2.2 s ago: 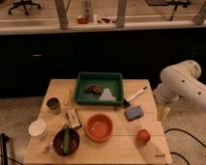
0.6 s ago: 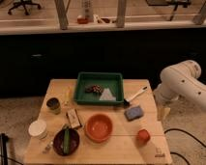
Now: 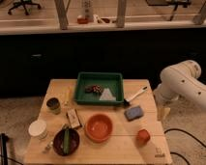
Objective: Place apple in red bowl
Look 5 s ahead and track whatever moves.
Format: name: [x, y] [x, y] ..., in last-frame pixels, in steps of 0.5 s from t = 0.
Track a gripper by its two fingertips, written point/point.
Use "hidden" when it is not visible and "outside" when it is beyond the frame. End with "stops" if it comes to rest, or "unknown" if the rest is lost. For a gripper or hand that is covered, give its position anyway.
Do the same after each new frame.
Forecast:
robot's right gripper: [161, 120]/[155, 96] [161, 120]/[155, 96] [161, 120]/[155, 96] [161, 120]/[155, 96] [161, 120]/[155, 96] [161, 120]/[155, 96] [161, 120]/[155, 96] [161, 120]/[155, 97] [159, 128]/[152, 105] [156, 134]/[148, 111] [154, 140]/[146, 116]

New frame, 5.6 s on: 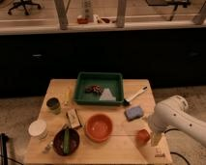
robot's right gripper: [154, 144]/[145, 121] [153, 147]/[143, 123] [154, 147]/[143, 124] [154, 148]/[143, 125] [155, 147]/[143, 125] [155, 147]/[143, 126] [156, 147]/[143, 126] [155, 147]/[142, 126] [154, 146]/[143, 128] [152, 144]/[143, 130] [155, 147]/[141, 127]

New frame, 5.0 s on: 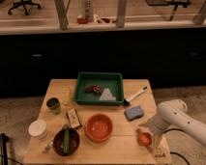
red apple: [145, 139] [145, 138] [144, 138] [145, 138] [143, 136] [139, 135] [135, 133] [131, 132] [127, 130] [123, 129] [119, 127]
robot's right gripper: [155, 147]/[141, 127] [154, 148]/[139, 127] [153, 148]/[137, 129] [148, 143]/[142, 135] [147, 139]/[146, 138] [146, 138]/[145, 136] [144, 134]/[143, 133] [141, 132]/[140, 131] [135, 130]/[133, 129] [127, 129]/[126, 128] [120, 128]/[118, 127]

